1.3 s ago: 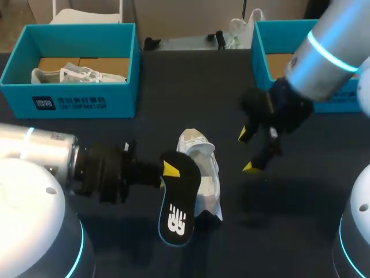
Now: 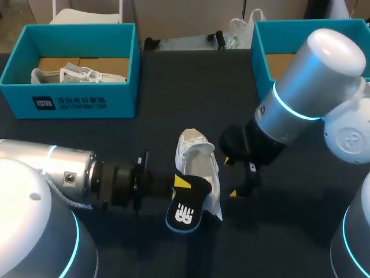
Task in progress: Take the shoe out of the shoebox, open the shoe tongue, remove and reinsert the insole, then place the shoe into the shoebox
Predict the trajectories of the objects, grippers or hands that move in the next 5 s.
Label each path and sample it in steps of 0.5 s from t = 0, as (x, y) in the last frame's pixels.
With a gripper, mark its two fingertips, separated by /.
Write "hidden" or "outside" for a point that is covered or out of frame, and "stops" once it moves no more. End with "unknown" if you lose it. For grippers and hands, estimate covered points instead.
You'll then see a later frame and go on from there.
black insole with white logo: (188, 202) (192, 200) (196, 198) (200, 196) (201, 194) (202, 193) (202, 192) (202, 188) (203, 189) (207, 189) (207, 188)
robot's left gripper: (189, 189)/(189, 191) (193, 189)/(192, 191) (199, 187)/(198, 189) (203, 187)/(203, 189) (204, 187)/(203, 190) (205, 190)/(205, 193) (205, 189)/(205, 191) (203, 187)/(203, 189) (204, 187)/(204, 189) stops

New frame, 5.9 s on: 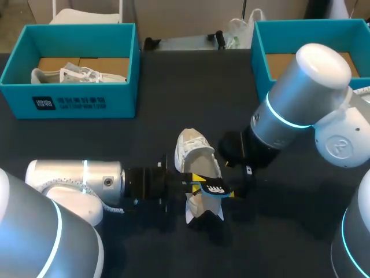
black insole with white logo: (209, 185) (209, 189) (209, 189) (210, 188) (209, 184) (205, 180) (203, 177) (202, 176) (202, 174) (201, 171) (200, 169)
robot's left gripper: (205, 183)/(205, 185) (204, 182)/(204, 189) (205, 180)/(205, 190) (208, 178)/(208, 188) (212, 184)/(212, 186) (204, 179)/(204, 182) (206, 178)/(206, 183) (209, 175)/(209, 184) (208, 182)/(208, 183) (203, 177)/(203, 179) (209, 172)/(209, 179)

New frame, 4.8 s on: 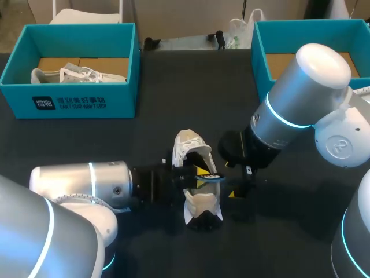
robot's left gripper: (208, 175)/(207, 178) (210, 173)/(210, 181) (205, 179)/(204, 182) (210, 174)/(209, 179) (206, 174)/(206, 181) (204, 181)/(204, 184) (206, 175)/(206, 179) (206, 178)/(206, 185) (205, 181)/(205, 183) (208, 175)/(206, 184) (207, 176)/(206, 186)

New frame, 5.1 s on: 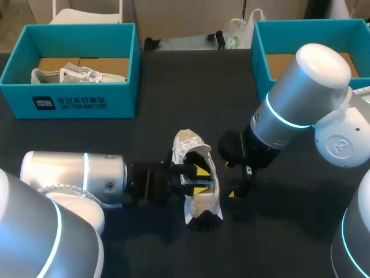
robot's left gripper: (208, 176)/(206, 186) (205, 180)/(202, 190) (194, 180)/(188, 194) (178, 174)/(170, 187) (165, 158)/(153, 168) (155, 159)/(155, 159) (160, 162)/(160, 162) (173, 163)/(173, 163) (192, 166)/(191, 166) (192, 175)/(192, 175) (194, 175)/(194, 175)
robot's right gripper: (233, 197)/(230, 169) (235, 195)/(232, 168) (263, 191)/(259, 164) (280, 187)/(274, 160) (280, 188)/(274, 161) (280, 188)/(275, 161) (309, 183)/(304, 157) (317, 187)/(312, 160) stops

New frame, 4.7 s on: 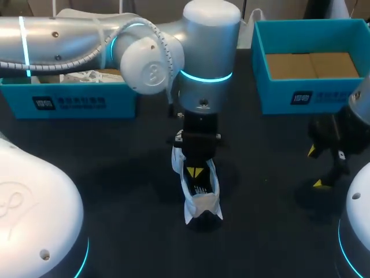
robot's left gripper: (194, 175)/(193, 175) (194, 175)/(194, 175) (194, 177)/(194, 177) (204, 199)/(203, 199) (203, 199)/(203, 199) (193, 196)/(192, 196) (204, 193)/(203, 193) (202, 198)/(202, 198) (200, 184)/(199, 184) (202, 179)/(188, 183) (209, 178)/(178, 184)

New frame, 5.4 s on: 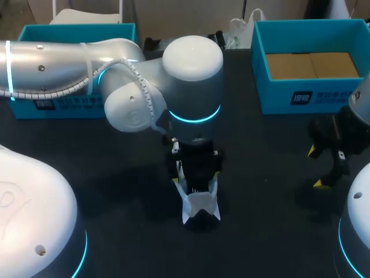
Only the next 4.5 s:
robot's left gripper: (211, 176)/(179, 181) (210, 161)/(178, 167) (203, 136)/(175, 142) (189, 137)/(181, 138) (198, 164)/(188, 165) (201, 168)/(192, 170) (204, 159)/(189, 164) (206, 153)/(177, 168) (201, 148)/(181, 171) (200, 166)/(192, 193)

